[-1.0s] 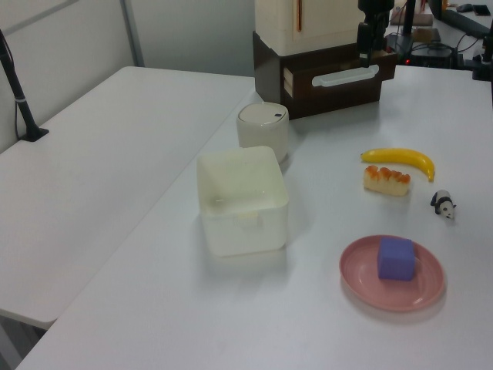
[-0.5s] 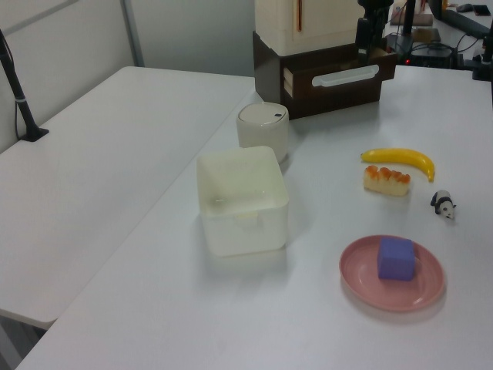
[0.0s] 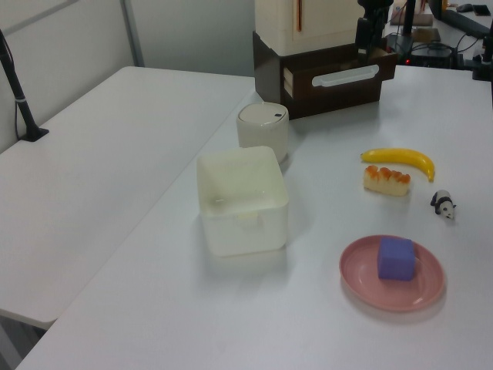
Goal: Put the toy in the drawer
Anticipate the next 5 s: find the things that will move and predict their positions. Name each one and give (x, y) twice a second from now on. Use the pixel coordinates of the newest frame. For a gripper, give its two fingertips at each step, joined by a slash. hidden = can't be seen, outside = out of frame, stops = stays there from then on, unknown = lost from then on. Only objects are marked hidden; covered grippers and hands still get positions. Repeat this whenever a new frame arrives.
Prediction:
toy panda: (444, 204) (444, 204) (444, 204) (444, 204) (444, 204) (444, 204) (444, 204) (444, 204) (444, 204) (446, 201) (437, 193)
gripper: (376, 47)/(363, 62) (372, 53)/(361, 70) (374, 75)/(364, 91) (379, 97)/(371, 114) (386, 108)/(380, 126) (398, 123)/(394, 142) (422, 149)/(420, 169) (444, 169)/(438, 190) (454, 183)/(441, 206) (454, 191)/(444, 206) (447, 191)/(440, 200)

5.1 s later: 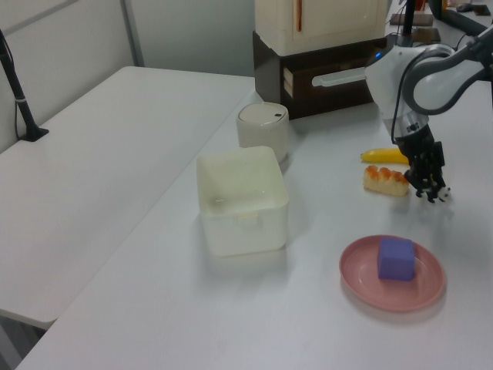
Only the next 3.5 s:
toy panda: (434, 190) (405, 151) (369, 85) (346, 56) (340, 55) (341, 61) (339, 69) hidden
gripper: (441, 187)/(434, 197) (410, 149)/(404, 158) (374, 82)/(371, 89) (350, 55)/(348, 63) (345, 42)/(344, 50) (345, 33)/(346, 53) (339, 49)/(333, 68) (346, 49)/(331, 65)

